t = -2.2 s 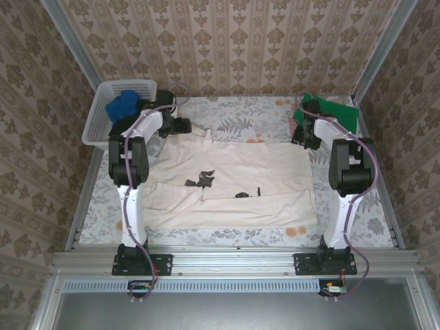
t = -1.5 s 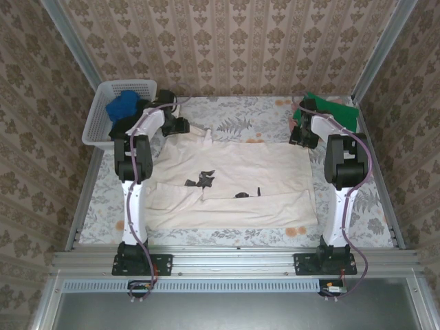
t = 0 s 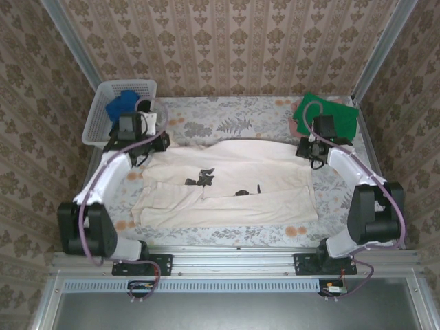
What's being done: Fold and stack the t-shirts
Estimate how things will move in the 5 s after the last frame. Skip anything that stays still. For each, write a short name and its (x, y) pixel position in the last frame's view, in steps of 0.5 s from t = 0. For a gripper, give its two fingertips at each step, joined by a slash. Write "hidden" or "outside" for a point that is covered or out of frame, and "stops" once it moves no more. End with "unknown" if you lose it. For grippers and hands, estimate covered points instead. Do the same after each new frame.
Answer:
cream t-shirt: (225, 184) (225, 188) (225, 193) stops
robot's left gripper: (168, 139)/(169, 139) (163, 181)/(163, 181) (158, 191)/(159, 191) (154, 197)/(161, 193) (151, 180)/(164, 175) (155, 191)/(163, 188) (153, 186)/(158, 184) (149, 189)/(157, 185) (154, 188)/(157, 186) (149, 162)/(149, 162) (143, 138)/(144, 138)
robot's right gripper: (303, 151)/(303, 151) (302, 171)/(303, 171) (305, 179)/(307, 179) (308, 176)/(315, 179) (302, 168)/(312, 173) (304, 175)/(315, 179) (308, 181)/(311, 182) (309, 181)/(310, 181) (309, 180)/(309, 180) (310, 166)/(310, 166) (305, 150)/(306, 150)

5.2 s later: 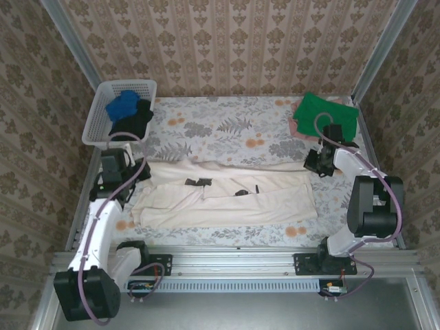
robot's left gripper: (145, 165)/(145, 164) (150, 189)/(150, 189) (151, 196)/(152, 196) (147, 197)/(156, 193) (154, 181)/(167, 177) (160, 172)/(174, 169) (184, 178)/(195, 180) (197, 183)/(198, 183) (195, 206)/(204, 209) (157, 191)/(174, 188) (171, 189)/(173, 189)
robot's right gripper: (310, 168)/(310, 168) (312, 175)/(313, 175) (312, 179)/(317, 182) (264, 156)/(274, 157) (221, 178)/(229, 176) (224, 190)/(232, 186) (233, 191)/(243, 187) (261, 181)/(273, 179) (268, 181)/(280, 180) (266, 181)/(278, 181) (264, 176)/(277, 176)

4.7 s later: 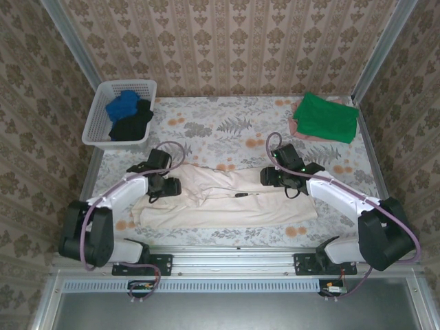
robot's left gripper: (162, 192)/(176, 190) (172, 194)/(173, 194) (170, 203)/(173, 203) (153, 193)/(164, 190) (169, 186)/(179, 185) (182, 215)/(183, 214) (172, 224)/(172, 224) (171, 185)/(176, 184) (162, 186)/(164, 185) (163, 182)/(168, 180) (189, 162)/(192, 161)
robot's right gripper: (264, 177)/(277, 177) (264, 177)/(277, 177) (240, 176)/(252, 174) (197, 197)/(206, 192) (199, 207)/(210, 199) (236, 178)/(251, 175) (268, 180)/(285, 183) (268, 175)/(285, 179) (282, 175)/(296, 182) (285, 173)/(300, 180) (272, 180)/(288, 185)

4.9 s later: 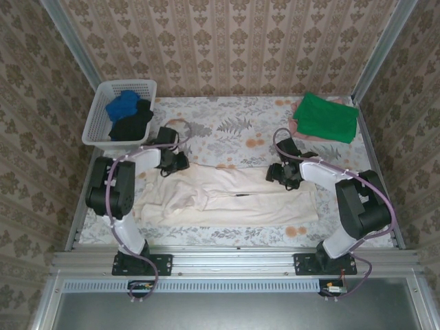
cream t-shirt: (224, 195) (231, 183) (235, 176) (235, 175) (232, 175) (228, 175) stops
robot's left gripper: (182, 168)/(186, 167) (211, 127)/(214, 126) (206, 109)/(214, 108) (200, 134)/(206, 133) (213, 116)/(217, 115) (218, 113)/(225, 111) (208, 169)/(217, 170) (222, 216)/(236, 222) (221, 231)/(235, 239) (219, 237)/(224, 239) (214, 240)/(214, 240)
robot's right gripper: (271, 178)/(287, 183) (271, 190)/(287, 195) (266, 177)/(284, 181) (268, 185)/(286, 188) (251, 204)/(269, 205) (246, 188)/(263, 189) (251, 190)/(266, 190) (256, 193)/(270, 193) stops

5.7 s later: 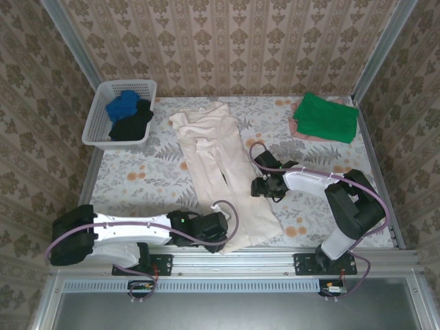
cream t-shirt: (225, 176) (225, 176) (225, 176) (224, 176) (223, 177) (223, 177) (221, 175) (222, 164) stops
robot's left gripper: (214, 235)/(222, 241) (218, 241)/(225, 249) (219, 248)/(219, 248) (211, 245)/(211, 246) (206, 244)/(213, 251) (184, 191)/(198, 192) (194, 149)/(202, 148) (196, 144)/(205, 144) (185, 193)/(196, 194) (189, 221)/(199, 221) (180, 223)/(194, 223)
robot's right gripper: (257, 192)/(271, 193) (257, 192)/(272, 193) (257, 193)/(272, 193) (257, 193)/(272, 193) (256, 193)/(271, 193) (253, 199)/(269, 197) (254, 211)/(273, 207) (253, 212)/(269, 210) (244, 231)/(258, 229) (244, 228)/(250, 227) (246, 224)/(248, 224)

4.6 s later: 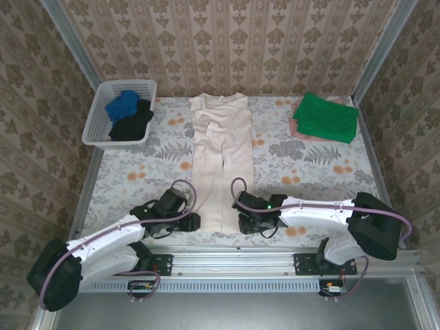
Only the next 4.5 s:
cream t-shirt: (222, 164) (222, 164) (222, 159) (222, 150) (222, 140) (222, 136) (223, 136) (223, 137) (222, 143) (220, 152)
robot's left gripper: (188, 222)/(198, 223) (178, 223)/(192, 223) (191, 216)/(193, 216) (200, 184)/(200, 184) (199, 143)/(200, 143) (196, 136)/(199, 135) (189, 136)/(194, 134) (204, 165)/(208, 164) (204, 175)/(208, 174) (188, 186)/(206, 183)
robot's right gripper: (244, 227)/(249, 226) (247, 224)/(248, 224) (246, 220)/(247, 219) (238, 176)/(239, 176) (244, 145)/(245, 145) (246, 136)/(247, 136) (249, 133)/(255, 134) (234, 144)/(239, 145) (248, 156)/(256, 157) (245, 183)/(256, 183)

